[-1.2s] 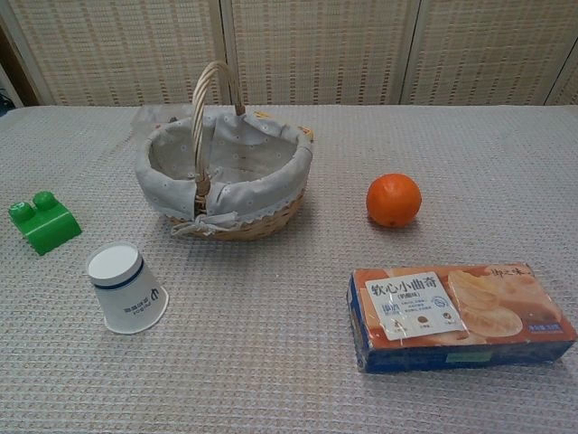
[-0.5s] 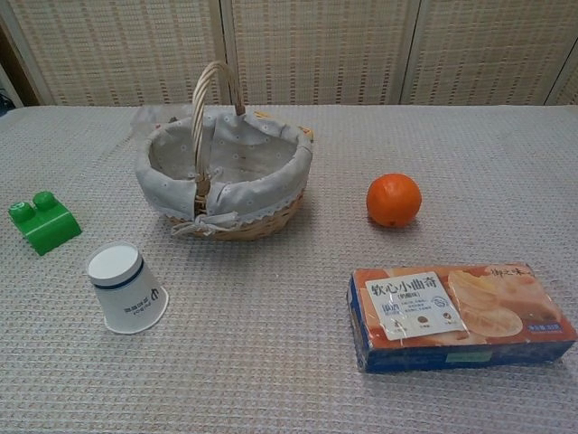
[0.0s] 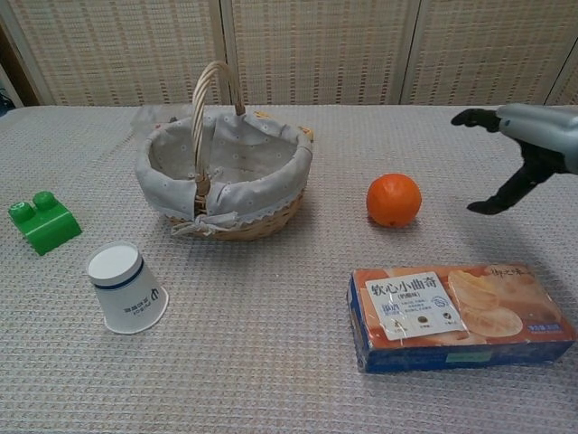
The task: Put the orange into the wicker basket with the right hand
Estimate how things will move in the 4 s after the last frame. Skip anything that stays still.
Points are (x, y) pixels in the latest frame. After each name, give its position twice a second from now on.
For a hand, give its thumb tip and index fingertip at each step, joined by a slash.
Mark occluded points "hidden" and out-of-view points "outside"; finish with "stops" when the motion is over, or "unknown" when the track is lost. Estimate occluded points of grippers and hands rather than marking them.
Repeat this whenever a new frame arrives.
orange: (394, 200) (394, 200) (389, 198) (371, 165) (351, 62) (294, 108) (250, 159) (245, 176) (246, 177)
right robot hand: (469, 207)/(452, 122) (397, 221)/(387, 146) (381, 233)/(374, 166) (354, 193)/(353, 135) (328, 97)/(330, 34) (273, 141)/(276, 79) (236, 176)/(239, 110) (286, 137)/(281, 46) (427, 133)/(405, 29)

